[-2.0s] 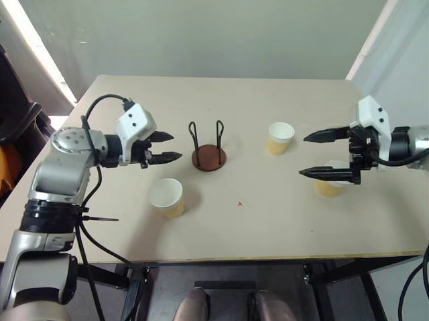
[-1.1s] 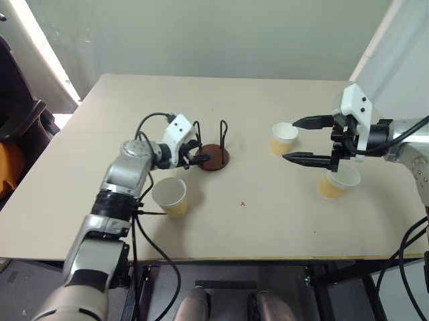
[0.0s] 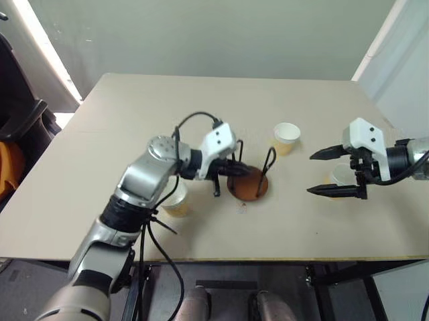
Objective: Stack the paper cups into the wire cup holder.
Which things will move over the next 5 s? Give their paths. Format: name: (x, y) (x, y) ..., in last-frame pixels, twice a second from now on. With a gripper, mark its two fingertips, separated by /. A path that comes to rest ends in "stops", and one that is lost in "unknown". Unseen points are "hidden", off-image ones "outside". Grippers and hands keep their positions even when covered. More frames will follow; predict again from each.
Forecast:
wire cup holder with wooden base: (250, 174) (253, 201) (253, 201) (253, 201) (253, 201) (251, 201) stops
yellow and white paper cup: (339, 181) (339, 181) (339, 181) (339, 181) (339, 181) (338, 154) (307, 132) (258, 174) (250, 196) stops
left gripper: (249, 170)/(251, 173) (255, 196)/(256, 199) (247, 187)/(253, 217) (222, 155)/(226, 190) (225, 140)/(225, 180) (219, 135)/(221, 174) (210, 135)/(213, 174) (208, 141)/(209, 179) (207, 139)/(210, 177) (205, 134)/(212, 169) (202, 129)/(214, 161)
right gripper: (309, 158)/(306, 190) (310, 167)/(308, 199) (311, 167)/(309, 199) (334, 167)/(330, 197) (341, 173)/(336, 199) (338, 156)/(333, 167) (314, 139)/(309, 148) (269, 166)/(271, 179) (263, 163)/(273, 179) (269, 151)/(277, 163) (276, 138)/(280, 148)

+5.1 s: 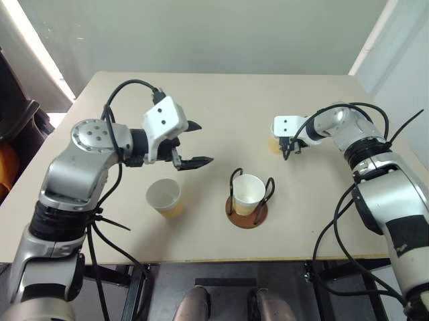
yellow and white paper cup: (281, 138) (269, 138) (258, 143) (257, 164) (248, 177) (243, 189) (243, 189) (243, 189) (251, 189) (256, 189) (257, 191)
yellow and white paper cup: (166, 199) (164, 198) (162, 198) (162, 198) (162, 198) (162, 198) (162, 198) (162, 190) (228, 132) (249, 161) (250, 174)
left gripper: (202, 128)/(214, 159) (199, 137)/(204, 172) (197, 146)/(196, 184) (194, 152)/(192, 192) (191, 154)/(191, 193) (184, 158)/(183, 192) (174, 165)/(172, 192) (171, 178)/(172, 181) (233, 111)/(231, 119) (266, 148)/(262, 152) (268, 163)/(263, 166)
right gripper: (278, 135)/(281, 144) (275, 138)/(273, 146) (272, 144)/(267, 156) (270, 167)/(267, 177) (256, 172)/(262, 186) (236, 152)/(246, 183) (216, 127)/(213, 167) (232, 135)/(230, 175) (299, 146)/(298, 183) (318, 146)/(312, 183) (319, 149)/(311, 187)

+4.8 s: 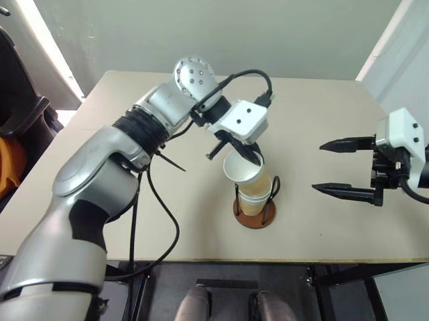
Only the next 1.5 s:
yellow and white paper cup: (247, 173) (253, 175) (259, 181) (262, 187)
left gripper: (264, 161)/(261, 165) (273, 166)/(266, 167) (286, 157)/(264, 180) (286, 134)/(265, 162)

